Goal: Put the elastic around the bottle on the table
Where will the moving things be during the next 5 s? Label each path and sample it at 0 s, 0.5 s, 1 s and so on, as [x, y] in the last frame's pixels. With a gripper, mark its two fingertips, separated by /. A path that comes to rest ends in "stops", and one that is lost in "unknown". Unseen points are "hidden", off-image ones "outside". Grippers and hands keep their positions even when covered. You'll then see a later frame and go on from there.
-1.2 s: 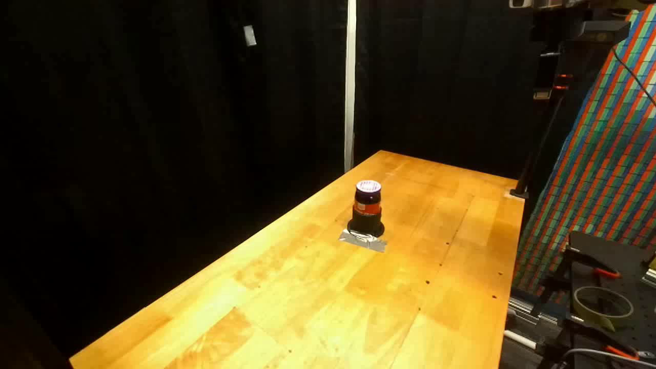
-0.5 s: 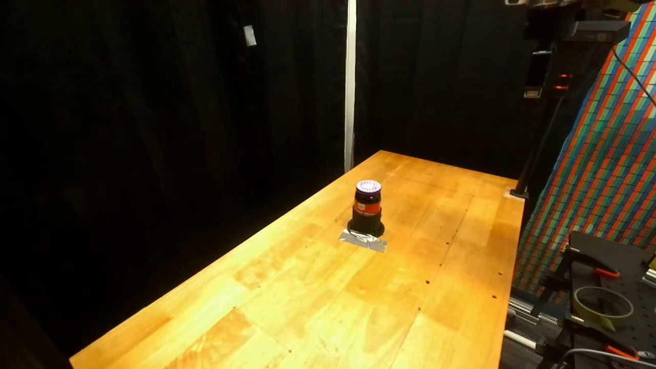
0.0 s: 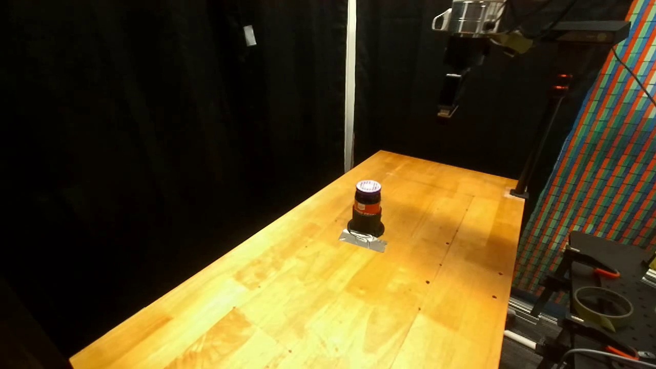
thin tan elastic band: [447, 111] [390, 146] [376, 161] [365, 175] [357, 186] [360, 189] [368, 189] [375, 191] [377, 193] stops
gripper: [452, 114]/[444, 124] [395, 145]/[386, 154] [369, 170]/[359, 180] [361, 180]/[351, 189] [365, 184]/[354, 194] [367, 187]/[357, 199] [377, 189]/[365, 203] [386, 188]/[375, 202] [392, 192]/[381, 205] [392, 201]/[388, 206] [392, 203]/[389, 206]

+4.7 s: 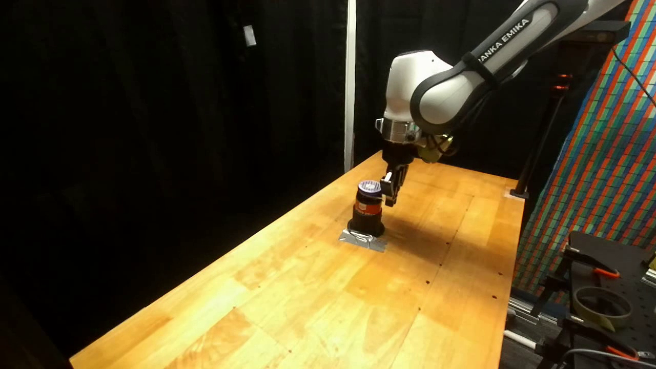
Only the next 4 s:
gripper: [392, 203]/[389, 205] [391, 204]/[389, 207] [396, 202]/[394, 205] [404, 197]/[401, 201] [409, 191]/[406, 195] [408, 193]/[406, 197] [409, 192]/[407, 196] [413, 199]/[411, 203] [440, 218]/[439, 222]

